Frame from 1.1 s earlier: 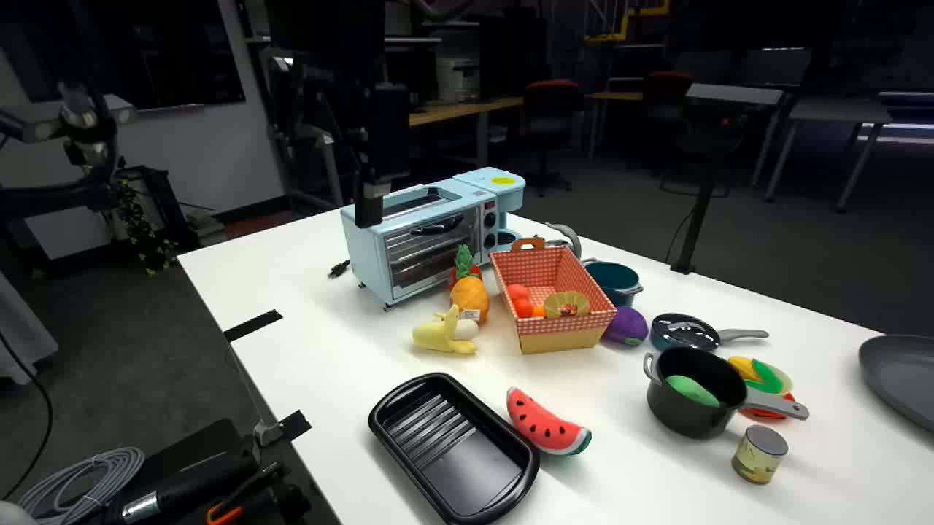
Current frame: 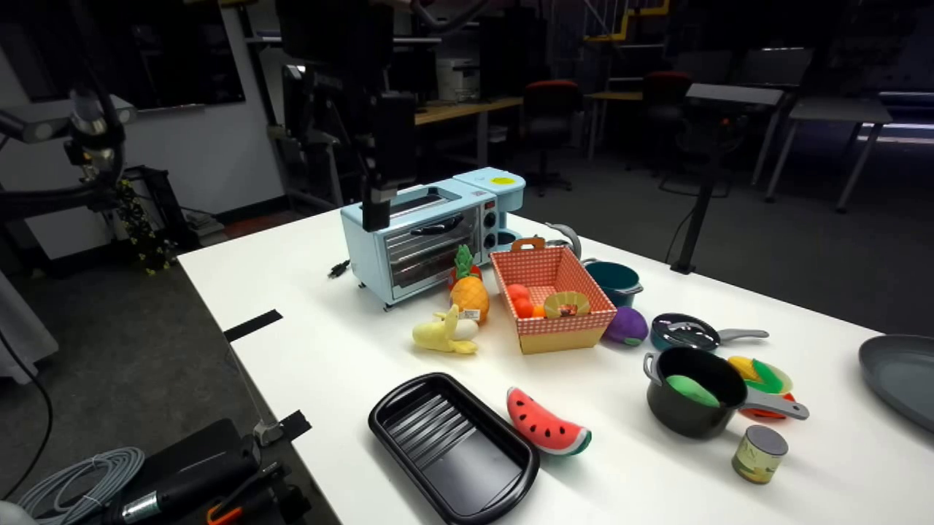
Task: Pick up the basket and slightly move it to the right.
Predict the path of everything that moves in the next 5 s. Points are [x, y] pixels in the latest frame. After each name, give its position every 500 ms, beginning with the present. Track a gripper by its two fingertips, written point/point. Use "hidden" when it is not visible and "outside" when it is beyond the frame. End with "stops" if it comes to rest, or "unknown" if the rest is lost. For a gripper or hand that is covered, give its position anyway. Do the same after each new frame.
gripper: [380, 228]/[327, 195] [466, 250]/[425, 220] [525, 267]/[489, 237] [530, 263]/[493, 233] [538, 266]/[502, 238] [564, 288]/[529, 263] [562, 304]/[529, 282] [567, 309]/[532, 289] [571, 321]/[535, 302] [571, 344]/[543, 329] [570, 347]/[563, 343]

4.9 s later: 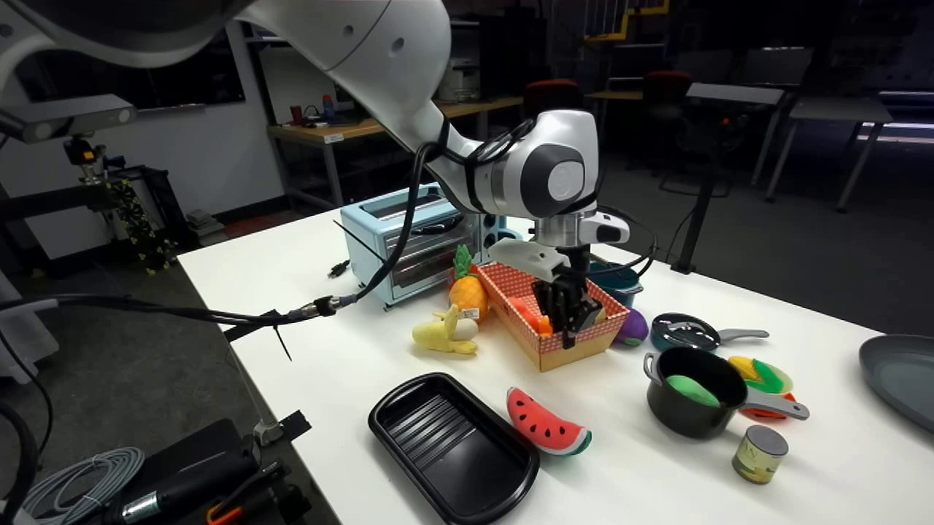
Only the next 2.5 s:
red checkered basket: [550, 312] [553, 320] [527, 327] [521, 340] stops
yellow plush banana: [445, 332] [443, 334] [428, 337] [426, 345] stops
gripper: [569, 347]/[560, 342] [579, 354]/[573, 351] [567, 357]/[561, 354] [567, 378]/[559, 375] [568, 385]/[557, 379] [590, 380]/[549, 358]

